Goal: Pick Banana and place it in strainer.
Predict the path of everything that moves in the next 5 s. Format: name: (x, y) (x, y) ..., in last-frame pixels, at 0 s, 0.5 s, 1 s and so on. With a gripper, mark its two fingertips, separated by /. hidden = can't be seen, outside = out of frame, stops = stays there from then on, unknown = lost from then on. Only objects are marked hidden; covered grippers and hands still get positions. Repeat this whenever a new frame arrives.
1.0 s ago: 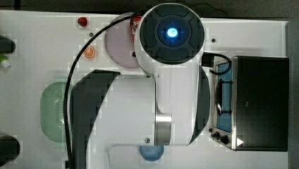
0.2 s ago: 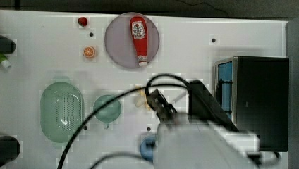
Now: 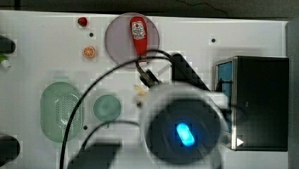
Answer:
peeled yellow banana: (143, 98) hidden hidden hidden hidden hidden hidden (144, 72) (116, 84) (87, 96) (67, 106)
gripper: (174, 109)/(152, 83) (156, 109)/(142, 93) (155, 107)/(142, 92) (153, 111)/(142, 98) (141, 106)/(136, 101) (145, 103)/(140, 97) (151, 102)/(144, 94) (133, 88)/(123, 79) (53, 109)/(43, 103) (44, 124)/(39, 117) (52, 123)/(46, 104)

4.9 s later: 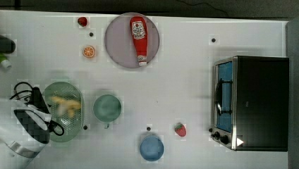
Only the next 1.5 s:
gripper: (51, 124)/(44, 107) (57, 119)/(49, 96) (81, 113)/(65, 87) (182, 117)/(163, 83)

